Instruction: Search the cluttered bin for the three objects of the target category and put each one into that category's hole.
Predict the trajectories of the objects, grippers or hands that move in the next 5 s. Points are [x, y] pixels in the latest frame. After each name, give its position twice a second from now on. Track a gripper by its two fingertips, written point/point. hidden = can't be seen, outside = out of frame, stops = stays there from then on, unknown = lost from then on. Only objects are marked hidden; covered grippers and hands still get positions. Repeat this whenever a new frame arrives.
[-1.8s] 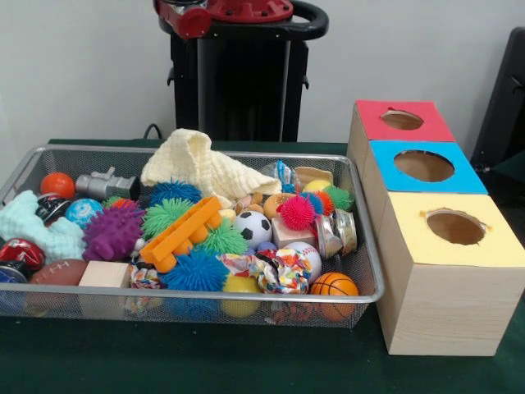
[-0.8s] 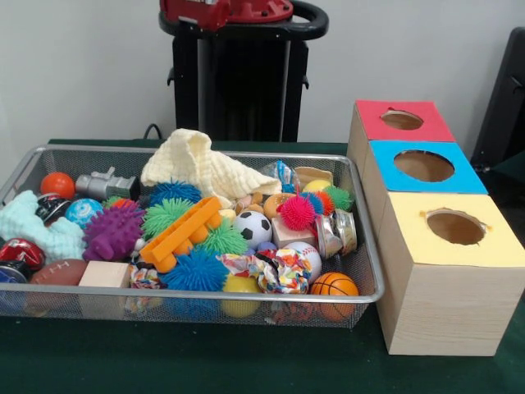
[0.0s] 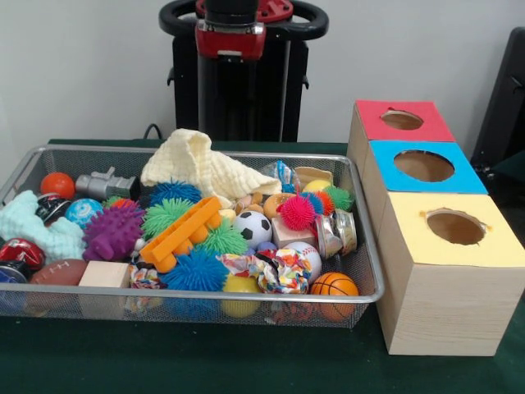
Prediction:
gripper: [244, 100]/[219, 100] [289, 101]/[267, 103] [314, 106]/[297, 110] [296, 115]/[277, 119] [280, 124]/[260, 127] [279, 136]/[259, 137] [274, 146]/[254, 146] [266, 146]/[246, 146] [255, 150]/[236, 150] [255, 151]/[236, 149] [258, 156]/[237, 153]

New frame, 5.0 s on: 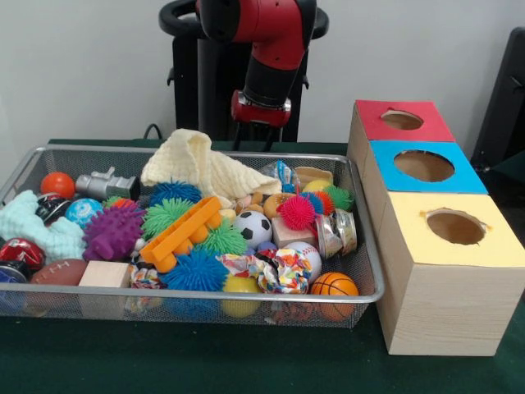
multicolored spiky caterpillar toy: [314, 205] [314, 205] [314, 205] [314, 205] [314, 205] [314, 205] [314, 205] [314, 206] [311, 207] [293, 197] [271, 188]
gripper: [257, 154]/[237, 152] [254, 158]/[232, 154] [271, 163]/[248, 160] [295, 165]/[272, 162] [309, 148]/[284, 145] [319, 142]/[292, 139] [328, 172]/[301, 169] [323, 196]/[296, 194] [306, 205]/[280, 203] [290, 205]/[264, 205] [261, 181]/[236, 179]

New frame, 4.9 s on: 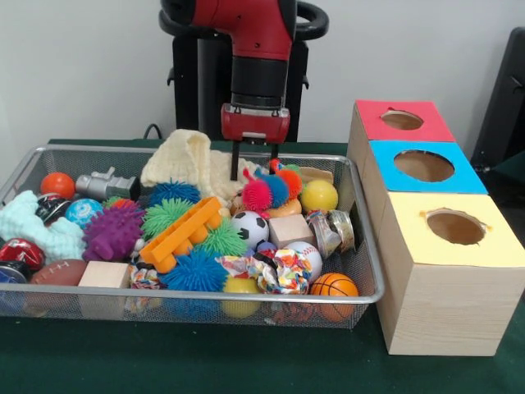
multicolored spiky caterpillar toy: [272, 188] [264, 188] [264, 188] [264, 188] [264, 188] [264, 188] [264, 187] [258, 187] stops
cream cloth: [199, 167] [201, 166] [201, 166] [197, 166] [189, 168] [187, 168] [190, 167] stops
yellow tennis ball: [318, 196] [319, 195] [319, 195] [319, 195] [319, 195] [319, 195] [320, 195] [326, 189] [331, 190] stops
crushed plastic bottle with blue label: [279, 178] [279, 178] [279, 178] [279, 178] [279, 178] [279, 178] [279, 178] [290, 176] [302, 178] stops
gripper: [262, 183]/[237, 181] [267, 166]/[242, 165] [267, 163]/[243, 161] [251, 162]/[227, 159] [219, 171]/[195, 165] [219, 174]/[195, 168] [227, 178]/[204, 172] [251, 182]/[227, 176] [276, 184]/[253, 178] [277, 182]/[254, 176] [289, 169]/[265, 164]

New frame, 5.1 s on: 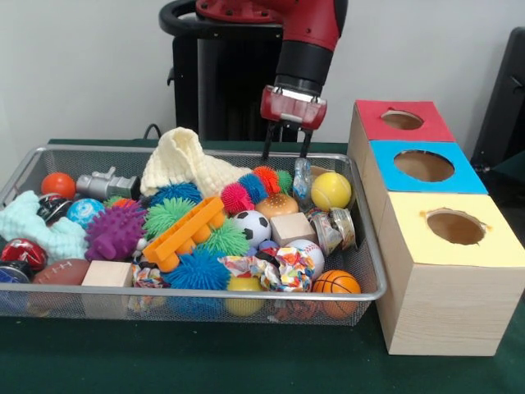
gripper: [288, 170]/[265, 164] [290, 143]/[267, 138] [280, 134]/[257, 130] [282, 130]/[260, 125] [285, 125]/[263, 120] [285, 138]/[263, 133] [286, 155]/[263, 150] [317, 162]/[293, 159] [329, 164]/[306, 162] [327, 165]/[304, 163] [324, 159]/[300, 156]

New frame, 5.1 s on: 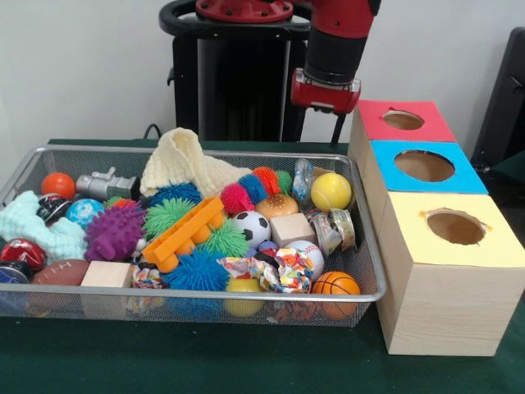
gripper: [323, 152]/[299, 149] [325, 137]/[299, 132] [314, 140]/[285, 135] [287, 160]/[258, 154] [312, 197]/[281, 191] [347, 215]/[316, 210] [348, 215]/[317, 210] [303, 204]/[272, 197] [309, 196]/[279, 190] [338, 192]/[309, 187] [330, 187]/[302, 183]

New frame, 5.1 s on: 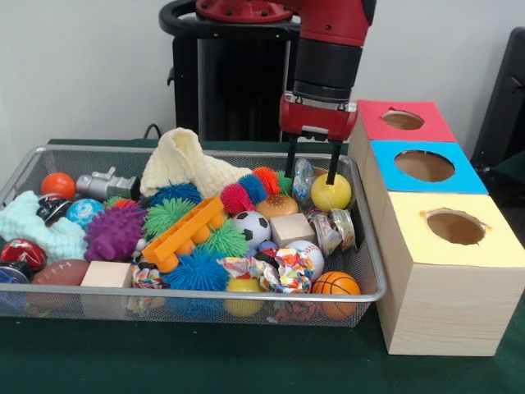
gripper: [319, 184]/[292, 180] [310, 178]/[283, 173] [307, 180]/[281, 175] [298, 186]/[272, 181] [283, 187]/[280, 186] [281, 187]/[281, 187] [282, 180]/[282, 180] [289, 140]/[289, 140] [295, 127]/[295, 127] [313, 133]/[286, 128] [320, 141]/[295, 136]

